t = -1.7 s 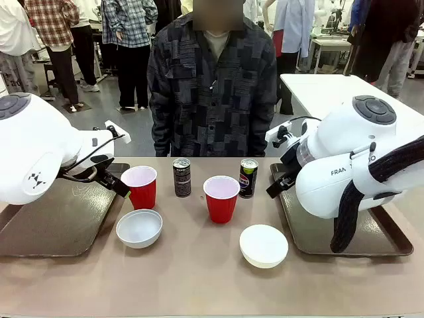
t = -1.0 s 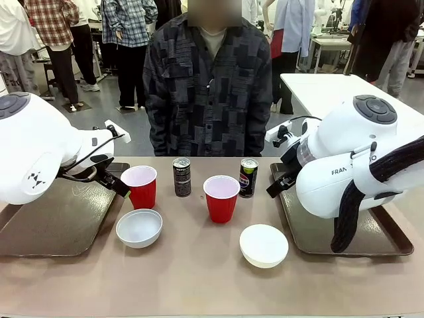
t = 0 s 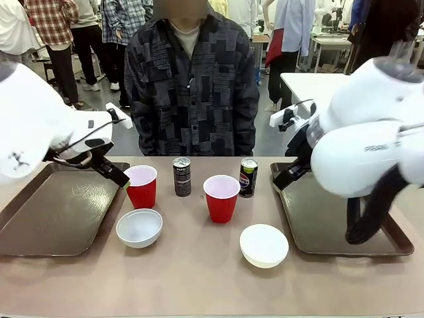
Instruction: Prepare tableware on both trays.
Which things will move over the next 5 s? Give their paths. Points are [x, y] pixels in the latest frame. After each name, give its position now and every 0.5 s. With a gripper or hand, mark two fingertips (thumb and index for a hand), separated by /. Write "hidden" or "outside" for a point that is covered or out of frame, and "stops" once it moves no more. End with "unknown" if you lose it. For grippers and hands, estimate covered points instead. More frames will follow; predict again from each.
red plastic cup: [140, 187] [140, 187] [140, 187] [140, 187] [140, 187] [140, 187] [140, 187] [140, 187] [140, 187] [141, 187] [151, 142]
hand on the left: outside outside outside outside outside outside [158, 163]/[152, 170] [152, 153]/[144, 161] [158, 156]/[120, 172] [159, 175]/[122, 180] [159, 137]/[127, 149]
robot's left gripper: [124, 186]/[103, 169] [97, 198]/[73, 181] [95, 175]/[73, 166] [44, 126]/[34, 145] [16, 154]/[2, 176] [5, 159]/outside stops
robot's right gripper: [303, 171]/[280, 187] [332, 193]/[307, 211] [331, 180]/[309, 189] [367, 181]/[365, 164] [378, 217]/[370, 197] [385, 218]/[377, 198] [384, 218]/[375, 199] [384, 218]/[375, 199] [383, 214]/[372, 193] [368, 184]/[337, 169] [353, 198]/[316, 191]

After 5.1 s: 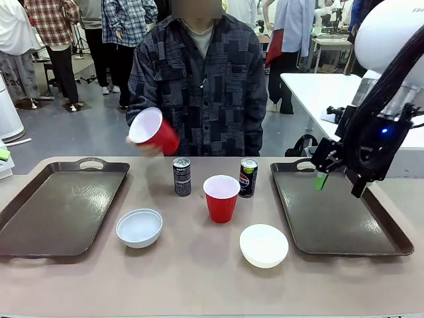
red plastic cup: [154, 131] [191, 69] [123, 119] [69, 162] [70, 173] stops
black Pepsi can: [248, 178] [248, 178] [248, 178] [248, 178] [248, 178] [248, 178] [248, 178] [248, 178] [248, 178] [248, 178] [257, 167]
white bowl: [264, 246] [264, 246] [264, 246] [264, 246] [263, 246] [259, 247] [255, 246] [259, 235] [266, 211] [277, 219] [288, 236]
hand on the left: [159, 127]/[129, 141] [171, 73]/[211, 77] [124, 115]/[121, 122] [88, 153]/[52, 160] [93, 172]/[60, 168] outside outside outside outside outside outside
hand on the right: outside outside outside outside outside outside outside [229, 148]/[230, 154] [239, 148]/[252, 156] [241, 163]/[256, 170] [246, 163]/[258, 166]
robot's right gripper: [355, 195]/[318, 188] [352, 193]/[315, 186] [314, 219]/[276, 220] [307, 222]/[271, 223] [290, 241]/[265, 243] [283, 244]/[263, 245] [277, 242]/[274, 242] [281, 238]/[279, 238] [291, 201]/[289, 201] [294, 206]/[293, 206] [318, 234]/[316, 234]

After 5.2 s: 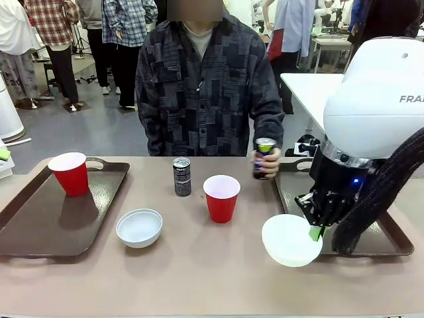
black Pepsi can: [264, 159] hidden [331, 178] stops
white bowl: [292, 240] [292, 238] [304, 215] [323, 207] [328, 211] [318, 215] [315, 213] stops
hand on the left: outside outside outside outside outside outside outside outside [168, 142]/[166, 150] [191, 161]/[175, 172] [193, 164]/[184, 175]
hand on the right: [252, 156]/[264, 158] [319, 167]/[337, 172] [321, 148]/[334, 150] outside outside outside outside outside outside outside outside
robot's right gripper: [317, 236]/[315, 236] [317, 235]/[316, 235] [325, 220]/[323, 220] [351, 199]/[349, 199] [355, 205]/[353, 205] [339, 213]/[337, 213] [345, 214]/[324, 213] [359, 206]/[330, 205] [374, 197]/[338, 197] [372, 201]/[336, 200] [361, 205]/[330, 199]

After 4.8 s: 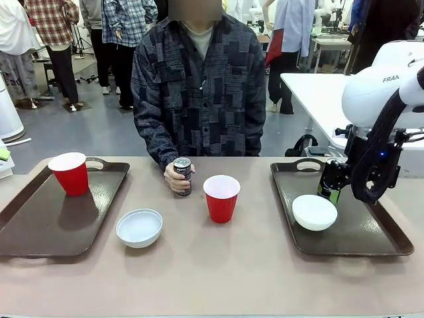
black Pepsi can: [183, 177] [182, 164] [193, 99] [200, 63] [186, 92] [122, 148] [87, 184] [88, 190] stops
hand on the left: [194, 170]/[184, 178] [191, 156]/[185, 172] [193, 89]/[203, 103] [194, 51]/[213, 63] [192, 80]/[196, 89] [132, 143]/[116, 148] [94, 184]/[72, 182] [124, 156]/[115, 157] outside outside outside
robot's left gripper: [8, 159]/outside [4, 153]/outside [17, 138]/outside [59, 140]/[24, 144] [93, 156]/[58, 155] [91, 157]/[56, 157] [58, 175]/[17, 174] [63, 176]/[21, 176] [94, 170]/[53, 171] [119, 198]/[82, 200] [121, 198]/[83, 201]
robot's right gripper: [370, 202]/[335, 200] [358, 198]/[339, 179] [367, 205]/[359, 175] [366, 209]/[357, 179] stops

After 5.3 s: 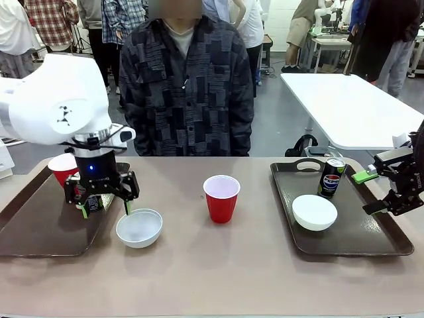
red plastic cup: [221, 198] [221, 198] [221, 198] [219, 198] [217, 198] [240, 183] [300, 169] [305, 174] stops
pale grey-white bowl: [139, 228] [139, 228] [139, 228] [144, 227] [148, 225] [125, 215] [70, 210] [38, 210] [43, 217] [50, 224] [48, 226]
hand on the right: outside outside [235, 139]/[238, 145] [220, 165]/[234, 172] [205, 190]/[230, 199] [226, 174]/[255, 181] [282, 163]/[318, 165] [291, 162]/[316, 161] [298, 148]/[309, 150] outside outside
robot's left gripper: [126, 210]/[89, 213] [139, 222]/[103, 223] [132, 235]/[125, 235] [131, 231]/[129, 231] [130, 225]/[128, 225] [105, 213]/[103, 213] [46, 215]/[44, 215] [8, 209]/[6, 209] [25, 220]/[23, 220] [48, 220]/[11, 223] [44, 218]/[15, 219]

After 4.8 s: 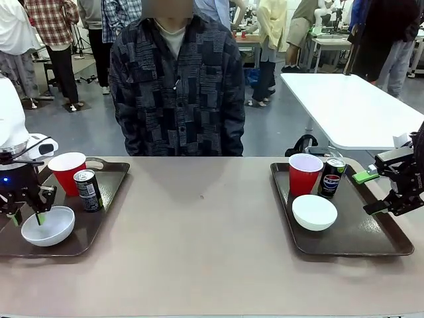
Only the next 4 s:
robot's left gripper: [41, 222]/[21, 223] [51, 211]/[12, 211] [58, 209]/[17, 210] [57, 211]/[16, 211] [67, 204]/[28, 206] [71, 144]/[52, 166] [29, 128]/[30, 162] [28, 166]/[20, 198] [28, 167]/[20, 199]

